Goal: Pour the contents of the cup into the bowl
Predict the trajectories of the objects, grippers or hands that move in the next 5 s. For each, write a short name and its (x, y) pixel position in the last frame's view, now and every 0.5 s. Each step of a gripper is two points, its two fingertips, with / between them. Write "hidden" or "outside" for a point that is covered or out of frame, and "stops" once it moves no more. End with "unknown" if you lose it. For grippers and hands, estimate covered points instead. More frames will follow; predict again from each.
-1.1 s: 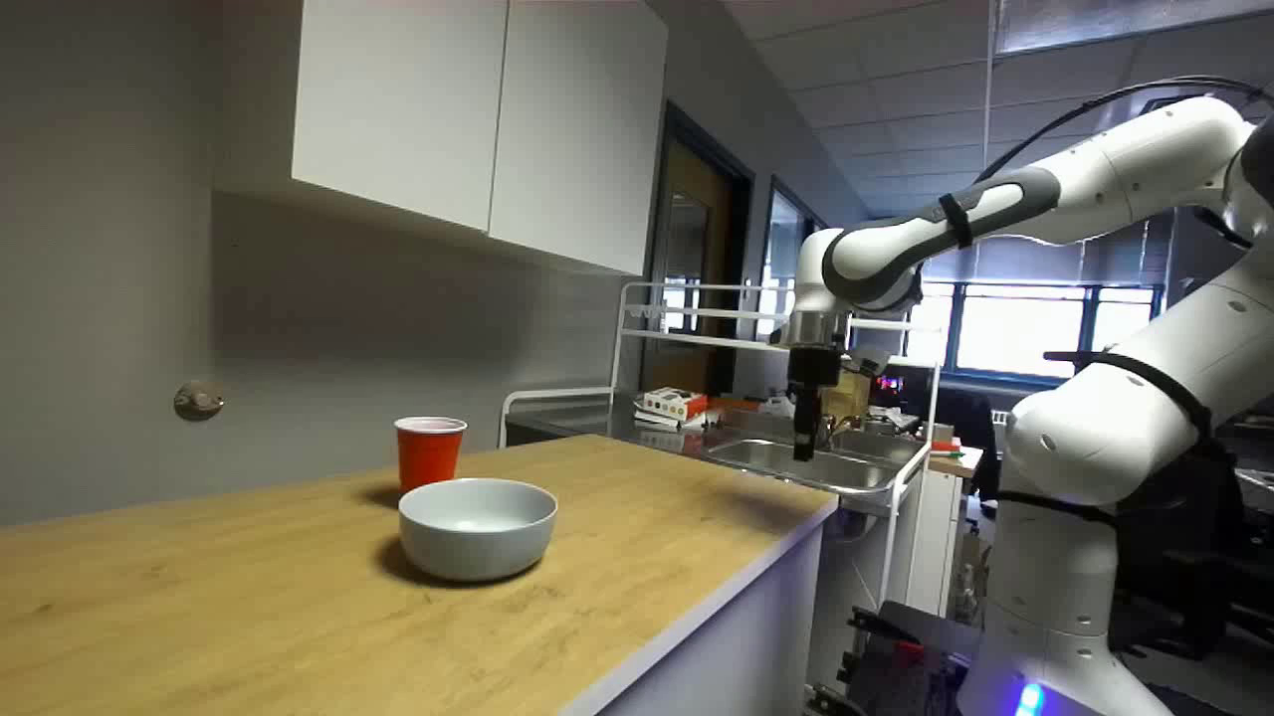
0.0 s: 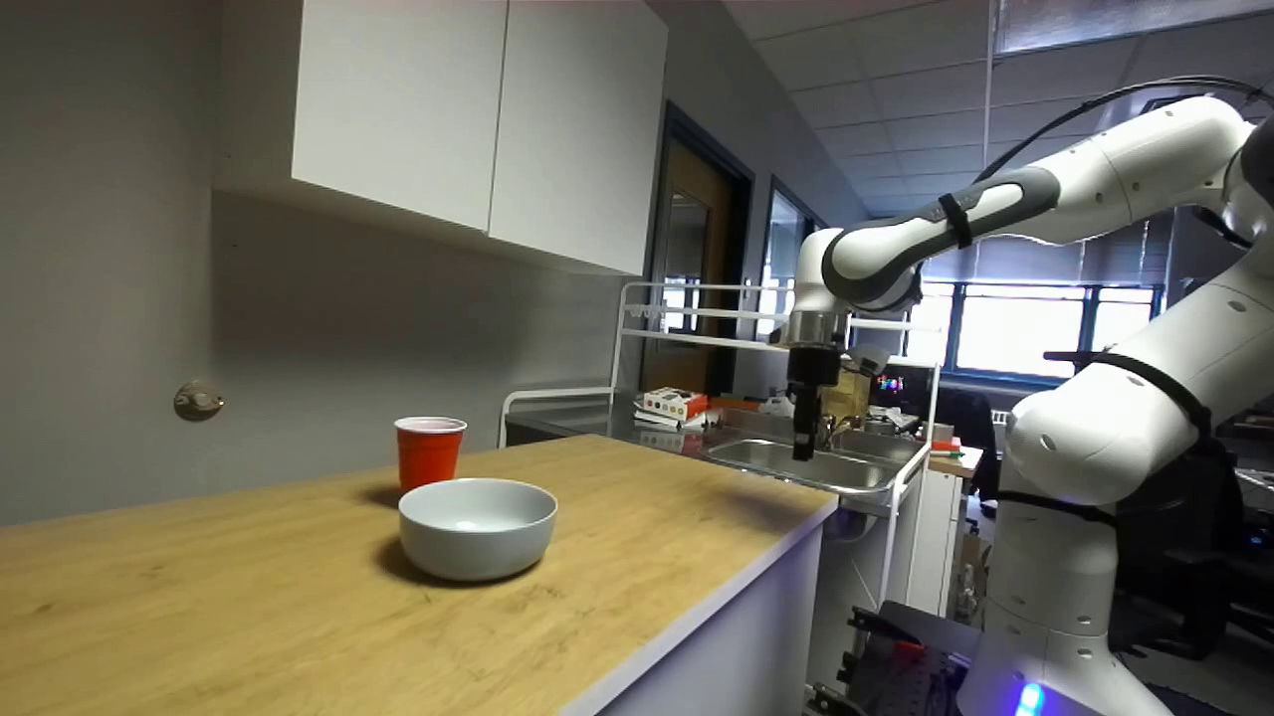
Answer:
gripper: (804, 456)/(800, 459) (773, 451)/(769, 458) (711, 436)/(706, 452) (642, 396)/(633, 421) (600, 362)/(586, 384) (607, 376)/(591, 396) (566, 359)/(542, 376) (521, 347)/(490, 361) (486, 350)/(451, 361) (483, 391)/(447, 405) (484, 425)/(453, 438)

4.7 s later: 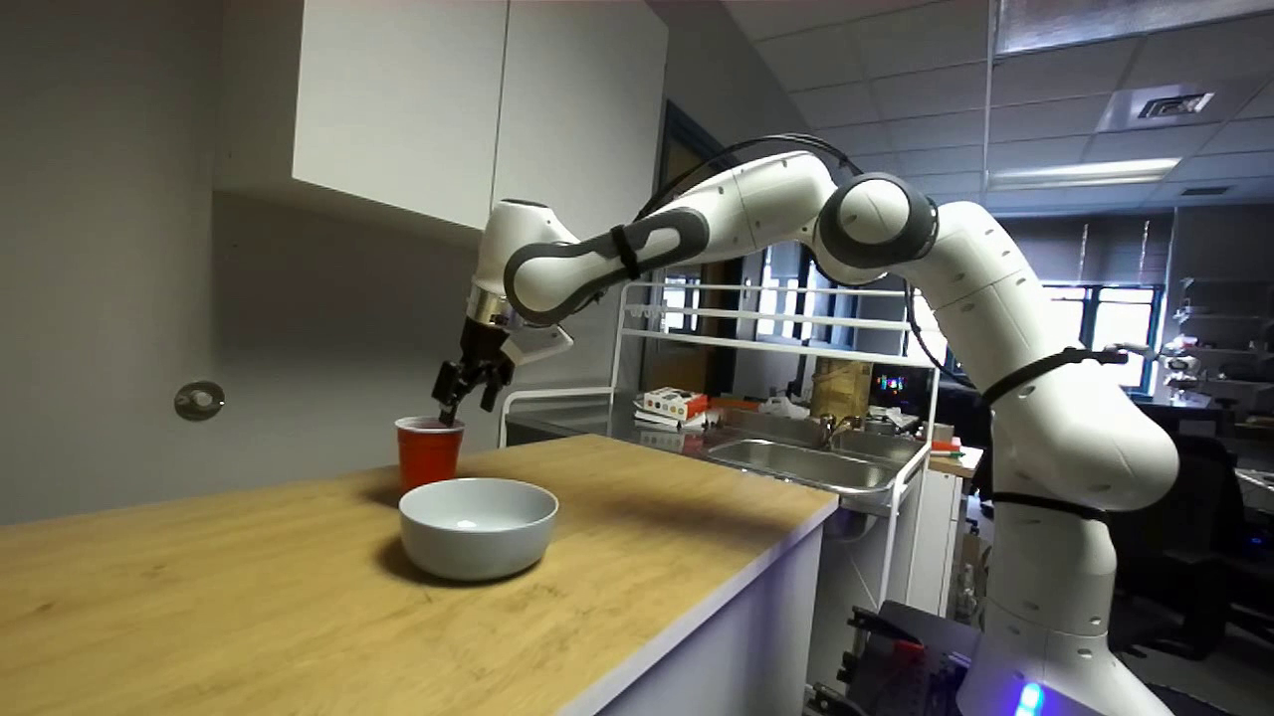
red plastic cup: (428, 455) (441, 451) (452, 447) (486, 439) (520, 432) (522, 417) (504, 389) (509, 367) (524, 347) (532, 326) (539, 304)
brown nuts: hidden hidden hidden hidden hidden hidden (506, 404) (511, 383) hidden hidden (476, 525)
gripper: (485, 407)/(449, 421) (481, 440)/(459, 450) (473, 448)/(470, 450) (493, 413)/(491, 415) (537, 383)/(535, 385) (541, 375)/(540, 378) (520, 343)/(519, 347) (525, 325)/(523, 329) (543, 309)/(541, 313) (555, 282)/(552, 286) (561, 273)/(558, 277)

